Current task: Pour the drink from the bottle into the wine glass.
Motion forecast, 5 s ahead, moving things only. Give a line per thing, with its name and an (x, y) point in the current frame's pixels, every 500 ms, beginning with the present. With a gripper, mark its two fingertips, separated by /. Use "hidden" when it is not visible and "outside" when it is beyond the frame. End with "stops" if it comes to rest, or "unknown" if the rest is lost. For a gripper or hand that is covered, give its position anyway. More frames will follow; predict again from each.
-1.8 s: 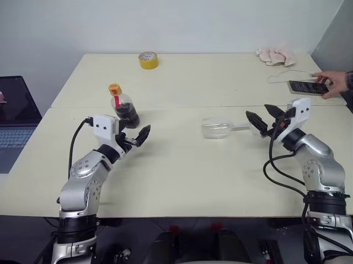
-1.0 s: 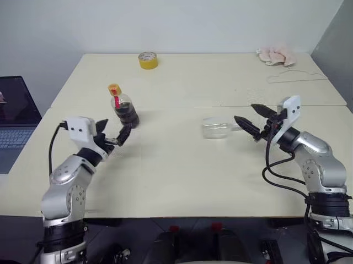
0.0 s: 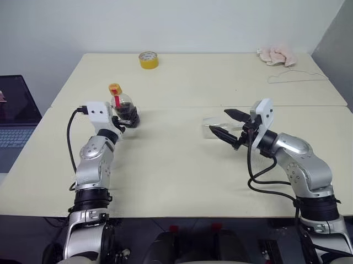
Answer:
plastic bottle of dark drink: (125, 108) (125, 108) (125, 108) (125, 108) (126, 109) (145, 114) (164, 133) (168, 136) (170, 138) (168, 138) (166, 138)
yellow bottle cap: (115, 89) (115, 89) (115, 89) (116, 89) (117, 90) (138, 97) (159, 116) (165, 119) (168, 121) (166, 120) (164, 120)
left gripper: (112, 104)/(136, 107) (114, 102)/(138, 104) (115, 103)/(139, 105) (117, 105)/(138, 107) (120, 106)/(136, 107) (138, 112)/(153, 114) (159, 132)/(173, 137) (162, 135)/(176, 141) (164, 136)/(178, 142) (162, 137)/(177, 143) (160, 137)/(175, 143)
right gripper: (209, 126)/(224, 111) (210, 125)/(225, 110) (210, 125)/(226, 110) (211, 125)/(226, 110) (211, 125)/(227, 110) (202, 117)/(218, 99) (177, 124)/(192, 104) (168, 125)/(183, 106) (163, 121)/(172, 109) (159, 122)/(170, 108) (157, 124)/(170, 108)

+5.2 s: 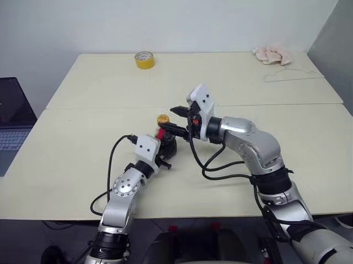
plastic bottle of dark drink: (165, 138) (165, 138) (172, 147) (168, 144) (163, 140) (164, 139) (168, 138) stops
yellow bottle cap: (163, 120) (164, 120) (178, 132) (171, 130) (163, 125) (163, 123) (165, 122) stops
left gripper: (160, 137)/(174, 143) (160, 137)/(174, 143) (164, 145)/(178, 152) (160, 142)/(174, 149) (156, 139)/(170, 144) (157, 137)/(171, 143) (161, 136)/(176, 142) stops
right gripper: (158, 124)/(170, 109) (159, 124)/(166, 114) (178, 137)/(176, 125) (172, 138)/(170, 119) (164, 138)/(163, 111) (156, 129)/(163, 103) (147, 121)/(163, 102) (150, 121)/(167, 103) (157, 122)/(175, 105) (164, 127)/(182, 109) (162, 132)/(178, 109)

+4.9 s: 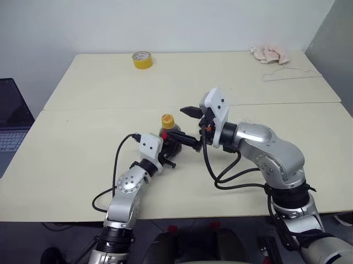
right gripper: (164, 134)/(180, 110) (155, 126)/(172, 106) (149, 124)/(168, 107) (150, 118)/(168, 103) (152, 118)/(170, 103) (154, 118)/(173, 103) (158, 121)/(176, 106) (157, 123)/(175, 107) (157, 122)/(175, 106) (157, 120)/(175, 105) (157, 118)/(175, 103)

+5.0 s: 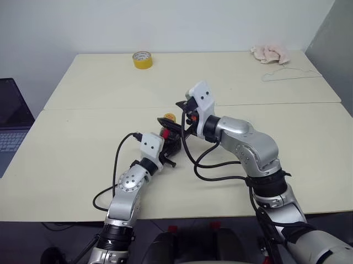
plastic bottle of dark drink: (170, 137) (171, 136) (173, 135) (152, 128) (132, 121) (113, 121) (109, 125) stops
yellow bottle cap: (169, 119) (171, 118) (174, 116) (217, 117) (261, 119) (291, 130) (286, 133) stops
left gripper: (164, 135)/(178, 141) (165, 135)/(179, 140) (167, 134)/(180, 139) (146, 127)/(160, 131) (125, 121)/(140, 123) (105, 121)/(122, 122) (101, 125)/(118, 126) (99, 125)/(121, 127) (98, 127)/(123, 129) (100, 130)/(125, 131) (103, 140)/(128, 139)
right gripper: (157, 118)/(175, 103) (159, 117)/(171, 107) (161, 114)/(168, 108) (208, 117)/(216, 112) (255, 120)/(263, 116) (286, 130)/(297, 128) (273, 128)/(300, 126) (270, 122)/(298, 119) (271, 120)/(299, 118) (270, 119)/(298, 116) (270, 118)/(297, 114)

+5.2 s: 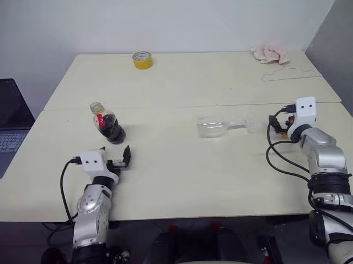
clear wine glass: (224, 127) (226, 127) (226, 127) (226, 127) (226, 128) (214, 126) (195, 120) (187, 116) (207, 124) stops
left gripper: (104, 147)/(129, 145) (146, 147)/(166, 157) (165, 142)/(184, 157) (165, 144)/(184, 158) (166, 146)/(184, 160) (164, 147)/(183, 161) (164, 146)/(183, 160) (164, 144)/(183, 158) (164, 144)/(183, 158) (163, 144)/(182, 158) (158, 142)/(177, 155)
right gripper: (271, 117)/(298, 113) (274, 103)/(297, 88) (230, 127)/(240, 104) (229, 135)/(236, 113) (231, 132)/(234, 121) (221, 130)/(223, 124) (199, 129)/(204, 123) (187, 128)/(194, 124) (199, 138)/(207, 133) (198, 146)/(209, 135) (208, 154)/(220, 139)

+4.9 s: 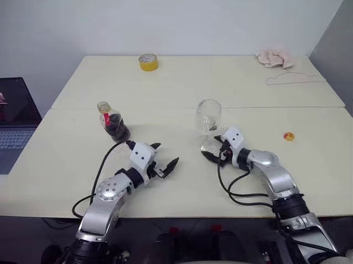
plastic bottle of dark drink: (114, 123) (114, 123) (120, 121) (120, 121) (118, 121) (118, 121) (119, 121) (124, 115) (137, 94) (168, 85) (182, 85)
yellow bottle cap: (289, 136) (289, 136) (295, 139) (295, 139) (294, 139) (294, 139) (294, 139) (295, 138) (296, 139) (294, 139) (293, 138)
left gripper: (161, 143)/(179, 157) (150, 136)/(170, 147) (114, 145)/(139, 149) (104, 138)/(131, 142) (103, 126)/(130, 133) (107, 121)/(133, 125) (112, 118)/(135, 120) (116, 115)/(132, 118) (129, 96)/(144, 101) (160, 84)/(173, 92) (173, 81)/(183, 90)
right gripper: (201, 151)/(214, 137) (237, 164)/(247, 145) (256, 109)/(265, 75) (240, 116)/(246, 79) (239, 119)/(244, 82) (237, 119)/(243, 83) (235, 120)/(241, 84) (236, 122)/(243, 87) (244, 127)/(254, 98) (252, 130)/(267, 105) (246, 141)/(262, 117)

